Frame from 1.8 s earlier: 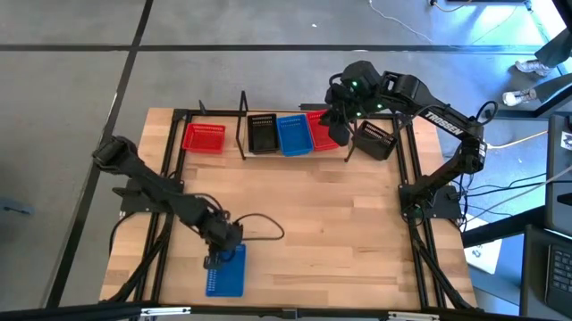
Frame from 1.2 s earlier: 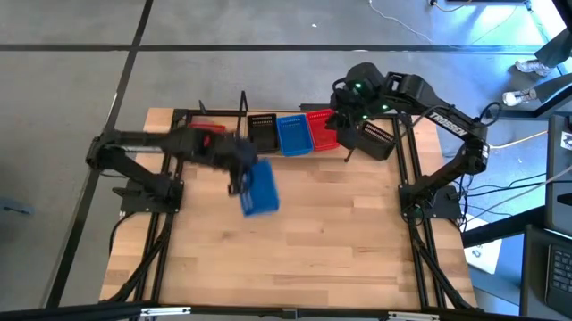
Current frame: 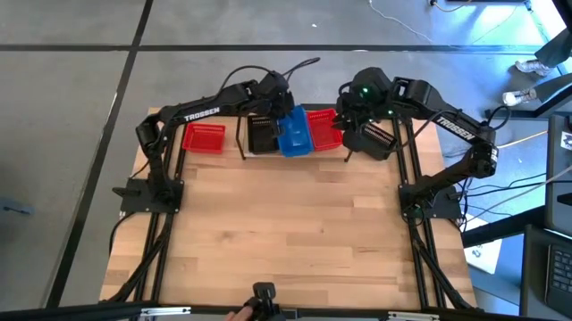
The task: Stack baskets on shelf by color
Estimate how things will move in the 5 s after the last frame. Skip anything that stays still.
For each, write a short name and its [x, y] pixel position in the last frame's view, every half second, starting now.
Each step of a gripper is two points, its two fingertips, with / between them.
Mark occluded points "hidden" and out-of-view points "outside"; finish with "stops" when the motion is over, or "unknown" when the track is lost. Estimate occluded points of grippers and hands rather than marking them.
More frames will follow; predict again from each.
black plastic basket: [374, 140] [374, 140] [374, 140] [374, 140] [374, 140] [374, 140] [374, 140] [374, 140] [374, 137] [381, 116] [373, 104]
robot's left gripper: [287, 112]/[287, 112] [285, 109]/[286, 111] [277, 106]/[278, 109] [229, 125]/[231, 126] [215, 126]/[217, 127] [214, 124]/[216, 126] [215, 125]/[218, 126] [215, 125]/[218, 127] [215, 125]/[218, 127] [215, 125]/[218, 126] [224, 121]/[226, 123]
robot's right gripper: [332, 127]/[332, 122] [331, 127]/[332, 122] [332, 126]/[333, 121] [347, 114]/[349, 109] [369, 122]/[371, 118] [373, 141]/[376, 139] [371, 151]/[374, 148] [370, 152]/[373, 149] [370, 156]/[373, 154] [382, 141]/[382, 141] [378, 121]/[378, 121]

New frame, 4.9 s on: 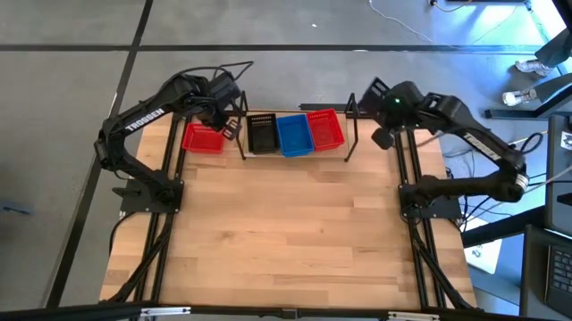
black plastic basket: [378, 100] [351, 120] [334, 129] stops
robot's left gripper: [221, 122]/[223, 124] [251, 122]/[251, 125] [288, 127]/[287, 131] [302, 130]/[302, 133] [308, 141]/[307, 144] [313, 139]/[312, 141] stops
robot's right gripper: [382, 122]/[382, 121] [362, 138]/[362, 138] [354, 135]/[354, 135] stops

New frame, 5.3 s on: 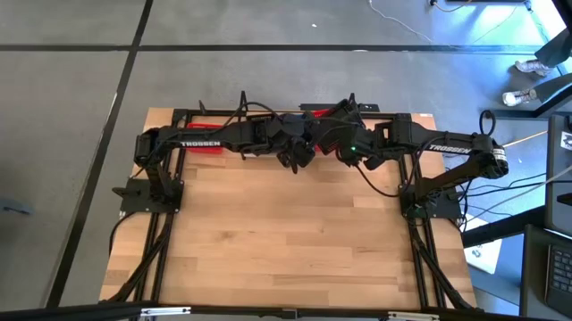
black plastic basket: [331, 128] [329, 128] [328, 128] [326, 131] [324, 134] [322, 136] [314, 133] [286, 128] [265, 128] stops
robot's left gripper: [317, 136]/[316, 138] [316, 140]/[315, 142] [315, 140]/[314, 142] [315, 138]/[314, 141] [315, 141]/[314, 142] [313, 147]/[313, 147] [308, 148]/[308, 148] [283, 137]/[283, 137] [269, 143]/[269, 143] stops

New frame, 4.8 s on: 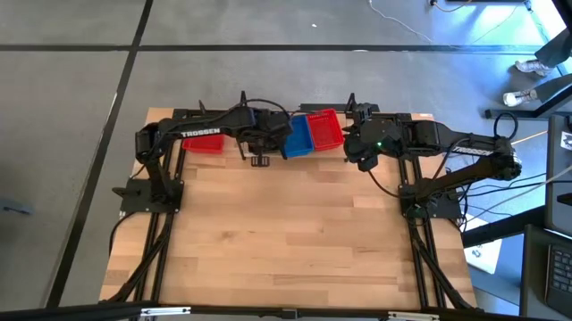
robot's left gripper: [267, 140]/[267, 140] [267, 138]/[267, 141] [259, 134]/[261, 137] [213, 128]/[216, 128] [211, 141]/[214, 141] [216, 141]/[219, 141] [220, 143]/[223, 142] [220, 146]/[223, 147] [219, 148]/[221, 149] [215, 148]/[217, 150] [214, 149]/[216, 151]
robot's right gripper: [344, 135]/[343, 129] [344, 135]/[343, 129] [345, 134]/[344, 128] [345, 137]/[345, 130] [343, 138]/[343, 131] [341, 153]/[340, 146] stops

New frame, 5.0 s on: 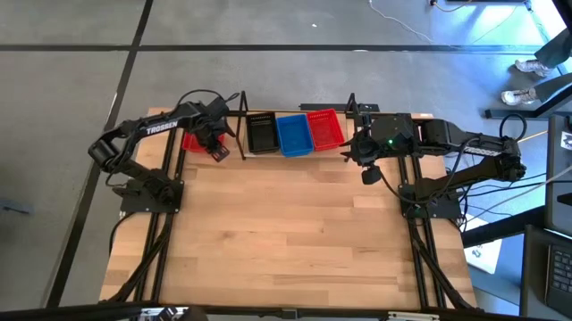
red plastic basket: [204, 138] [203, 138] [203, 138] [202, 137] [202, 139] [201, 140] [201, 142] [246, 159] [262, 138] [270, 130] [275, 130]
robot's left gripper: [214, 149]/[216, 151] [212, 148]/[214, 150] [213, 149]/[214, 151] [219, 144]/[220, 147] [217, 150]/[218, 152] [216, 153]/[216, 153] [226, 156]/[226, 156] [247, 190]/[247, 190] [258, 157]/[258, 157] [267, 150]/[267, 150] [273, 150]/[273, 150]
robot's right gripper: [341, 153]/[340, 146] [341, 153]/[340, 146] [339, 151]/[338, 145] [339, 151]/[338, 145] [339, 151]/[338, 145] [339, 151]/[338, 145] [339, 147]/[340, 141] [337, 145]/[340, 140] [312, 146]/[313, 140] [296, 135]/[299, 128] [293, 131]/[296, 125]

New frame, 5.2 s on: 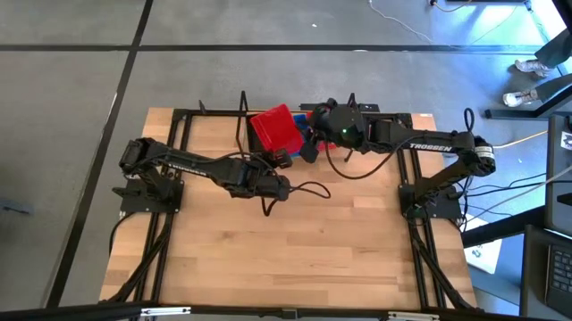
robot's left gripper: [273, 150]/[273, 150] [278, 151]/[278, 151] [281, 152]/[281, 152] [284, 154]/[282, 155] [284, 152]/[283, 153] [284, 152]/[283, 153] [288, 156]/[287, 157] [287, 155]/[286, 156] [284, 147]/[283, 148] [285, 149]/[283, 150] [288, 152]/[284, 155]

